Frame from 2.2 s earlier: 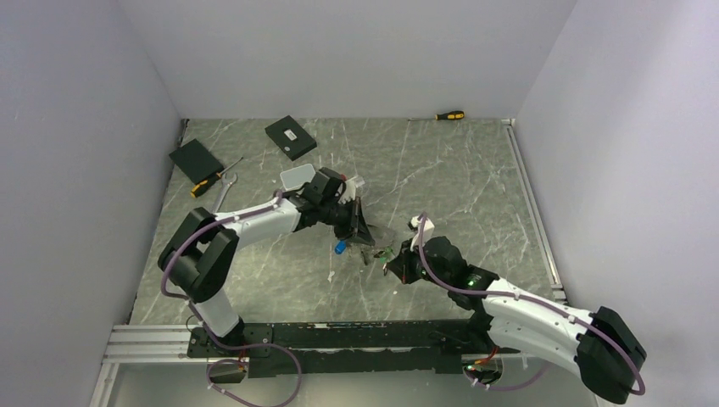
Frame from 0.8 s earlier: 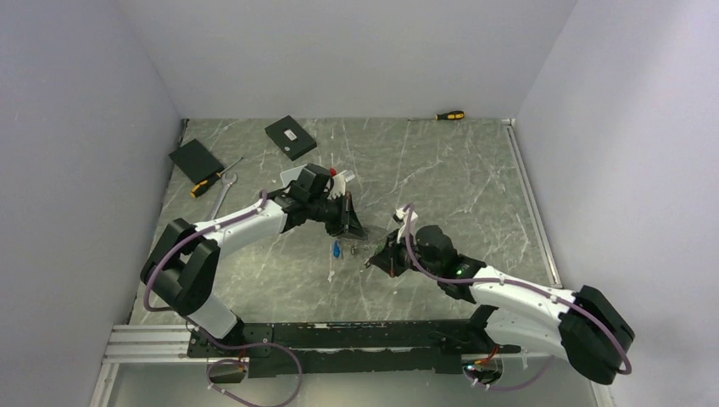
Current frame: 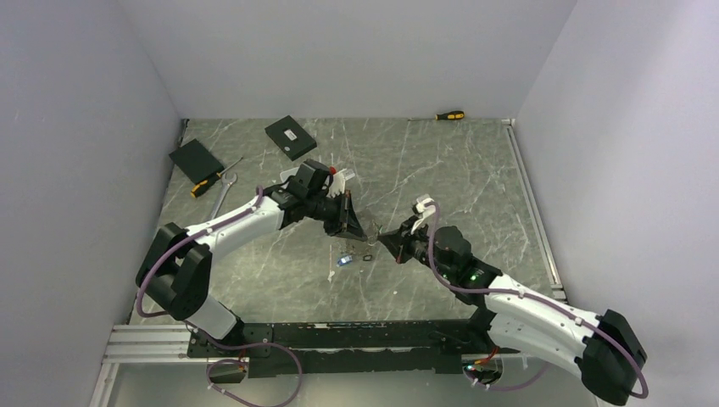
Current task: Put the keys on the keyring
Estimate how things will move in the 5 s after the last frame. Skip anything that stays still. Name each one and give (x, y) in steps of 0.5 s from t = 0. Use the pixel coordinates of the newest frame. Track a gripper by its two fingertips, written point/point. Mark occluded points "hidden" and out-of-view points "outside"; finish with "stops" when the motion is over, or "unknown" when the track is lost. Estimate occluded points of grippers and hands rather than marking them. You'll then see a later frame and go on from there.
large metal keyring with tagged keys: (364, 237) (360, 238) (358, 237) (358, 237) (358, 237) (358, 238) (357, 241) (357, 243) (357, 241) (357, 244) (353, 250)
small black-headed key: (379, 234) (374, 246) (369, 254) (368, 254) (367, 255) (364, 253) (367, 250) (369, 250) (373, 253) (382, 266) (387, 262)
robot's left gripper: (366, 238)/(366, 238) (366, 238)/(366, 238) (366, 238)/(366, 238) (365, 238)/(365, 238) (367, 237)/(367, 237) (367, 237)/(367, 237) (365, 243)/(365, 243) (363, 242)/(363, 242) (362, 238)/(362, 238) (354, 250)/(360, 251) (337, 245)/(358, 253)
robot's right gripper: (379, 235)/(379, 235) (376, 239)/(376, 239) (368, 248)/(368, 248) (371, 248)/(371, 248) (372, 248)/(372, 248) (370, 247)/(370, 247) (369, 240)/(369, 240) (370, 242)/(370, 242) (376, 247)/(376, 247) (385, 260)/(385, 260) (389, 259)/(389, 259)

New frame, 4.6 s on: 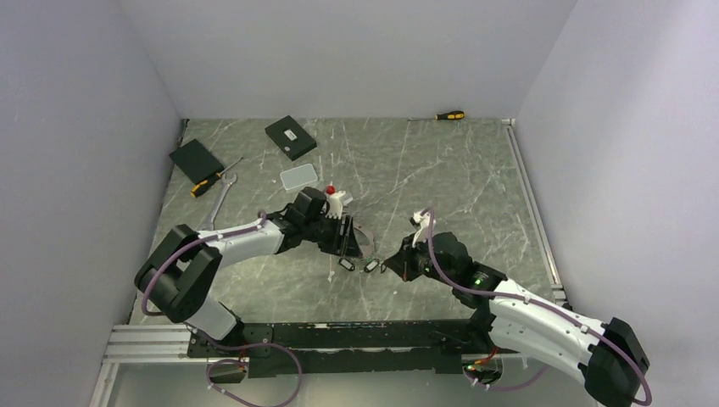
small black-headed key: (383, 268) (388, 261) (394, 255) stops
robot's left gripper: (349, 252)/(362, 255) (339, 243)/(360, 252) (328, 256)/(347, 265) (338, 266)/(346, 272) (339, 265)/(339, 265) (342, 259)/(356, 272) (337, 260)/(347, 266) (335, 264)/(344, 269) (332, 255)/(345, 263) (326, 252)/(334, 256) (339, 261)/(345, 266)
robot's right gripper: (386, 261)/(386, 261) (392, 256)/(392, 256) (397, 250)/(398, 250) stops

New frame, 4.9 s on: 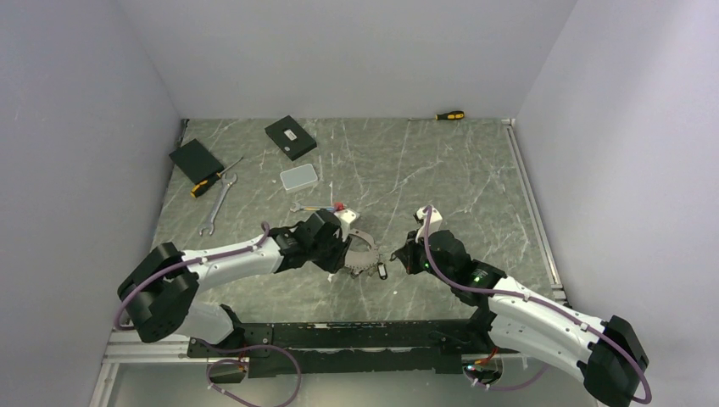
large metal keyring with tagged keys: (357, 251) (358, 252) (360, 252) (365, 249) (361, 246) (358, 246) (361, 244) (355, 232) (350, 236) (355, 235) (350, 241)
small black-headed key: (393, 256) (393, 256) (393, 256) (393, 256) (393, 255) (390, 256) (378, 261) (369, 263) (366, 262) (365, 257) (364, 250)
robot's left gripper: (337, 260)/(343, 264) (342, 265)/(347, 269) (345, 269)/(345, 269) (355, 257)/(355, 257) (350, 258)/(350, 258) (349, 254)/(349, 254) (353, 244)/(353, 244) (358, 225)/(358, 225) (353, 224)/(353, 224) (356, 224)/(356, 224) (355, 232)/(355, 232)
robot's right gripper: (397, 251)/(397, 251) (397, 251)/(397, 251) (398, 251)/(398, 251) (397, 250)/(398, 250) (397, 250)/(397, 250) (394, 251)/(395, 251) (379, 255)/(379, 255) (370, 255)/(370, 255) (368, 256)/(368, 256) (367, 249)/(367, 249) (365, 245)/(365, 245)

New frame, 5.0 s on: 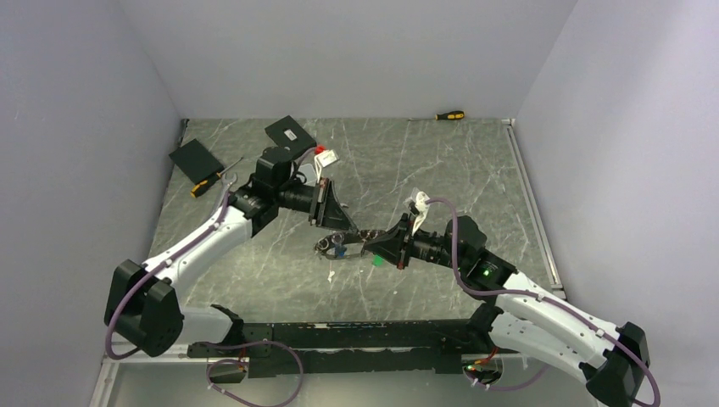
large metal keyring with tagged keys: (349, 242) (353, 234) (356, 236) (356, 239) (360, 238) (359, 233) (359, 228) (363, 230) (362, 233) (361, 235) (358, 238)
small black-headed key: (364, 250) (364, 244) (366, 240) (366, 240) (367, 239) (367, 239) (366, 238) (364, 234) (368, 233) stops
robot's left gripper: (356, 230)/(356, 230) (362, 220)/(362, 220) (364, 221)/(364, 221) (363, 225)/(363, 225) (366, 222)/(366, 222) (367, 212)/(367, 212) (366, 211)/(366, 211) (366, 212)/(366, 212) (367, 213)/(367, 213) (367, 218)/(367, 218) (371, 220)/(371, 220)
robot's right gripper: (365, 244)/(365, 244) (365, 238)/(365, 238) (367, 232)/(367, 232) (367, 233)/(367, 233) (369, 234)/(369, 234) (369, 236)/(369, 236) (367, 232)/(367, 232) (366, 226)/(366, 226) (368, 226)/(368, 226) (374, 225)/(374, 225) (376, 224)/(376, 224)

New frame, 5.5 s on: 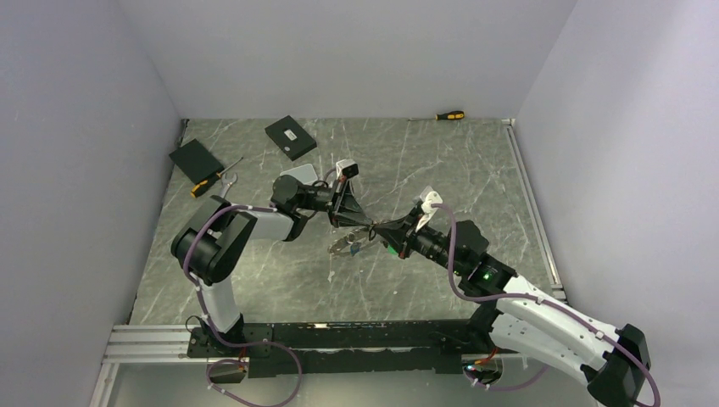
large metal keyring with tagged keys: (355, 239) (361, 244) (371, 259) (377, 287) (377, 288) (377, 288) (377, 288) (377, 288) (380, 284) (383, 281) (383, 267)
small black-headed key: (372, 234) (379, 236) (397, 237) (398, 238) (416, 230) (420, 230) (425, 229) stops
robot's left gripper: (372, 223)/(372, 223) (374, 229)/(374, 229) (368, 241)/(369, 236) (356, 235)/(358, 221) (349, 233)/(361, 234) (345, 282)/(352, 296) (342, 300)/(344, 312) (346, 301)/(347, 306) (348, 299)/(349, 306) (351, 298)/(351, 298) (358, 262)/(358, 262)
robot's right gripper: (375, 226)/(375, 226) (382, 226)/(382, 226) (402, 231)/(402, 231) (402, 232)/(402, 232) (420, 224)/(420, 224) (426, 224)/(426, 224) (430, 224)/(430, 224) stops

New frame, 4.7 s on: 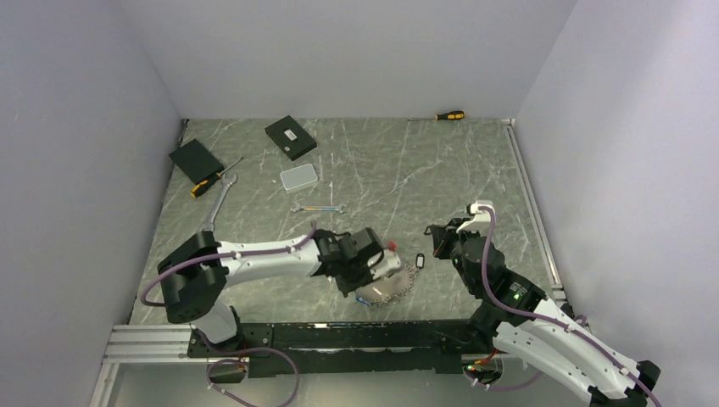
large metal keyring with tagged keys: (384, 280) (383, 260) (366, 237) (370, 238) (368, 241) (363, 241) stops
small black-headed key: (428, 230) (427, 232) (395, 240) (381, 239) (382, 238) (383, 237) (380, 238) (377, 238) stops
robot's left gripper: (354, 289)/(354, 289) (364, 245)/(364, 245) (368, 216)/(368, 216) (374, 218)/(374, 218) (375, 221)/(375, 221) (373, 224)/(373, 224) stops
robot's right gripper: (433, 225)/(433, 225) (431, 226)/(431, 226) (399, 234)/(399, 234) (382, 232)/(382, 232) (384, 232)/(384, 232) (386, 231)/(386, 230) (382, 231)/(382, 231) stops

